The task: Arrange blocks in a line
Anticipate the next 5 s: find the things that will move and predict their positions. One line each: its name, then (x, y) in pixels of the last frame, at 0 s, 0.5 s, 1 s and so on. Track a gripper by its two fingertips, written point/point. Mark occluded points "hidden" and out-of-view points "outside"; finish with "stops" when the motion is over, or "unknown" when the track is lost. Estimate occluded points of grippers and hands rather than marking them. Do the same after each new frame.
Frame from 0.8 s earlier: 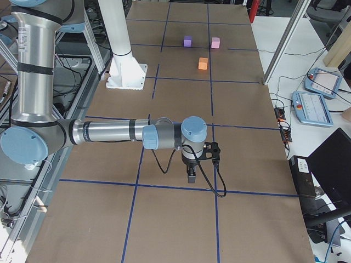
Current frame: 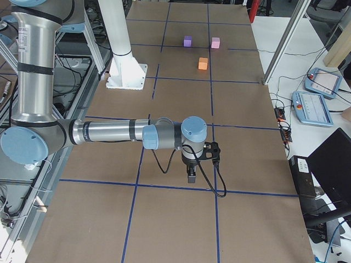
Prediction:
orange block: (203, 64) (203, 64) (203, 64) (203, 64) (203, 64) (203, 63) (205, 56) (207, 48) (205, 43) stops
right gripper: outside outside (202, 59)/(202, 54) (202, 60)/(202, 55) (202, 63)/(202, 59) (202, 65)/(202, 62) (204, 58)/(204, 54) (206, 50)/(206, 47) (204, 45)/(204, 41) outside outside

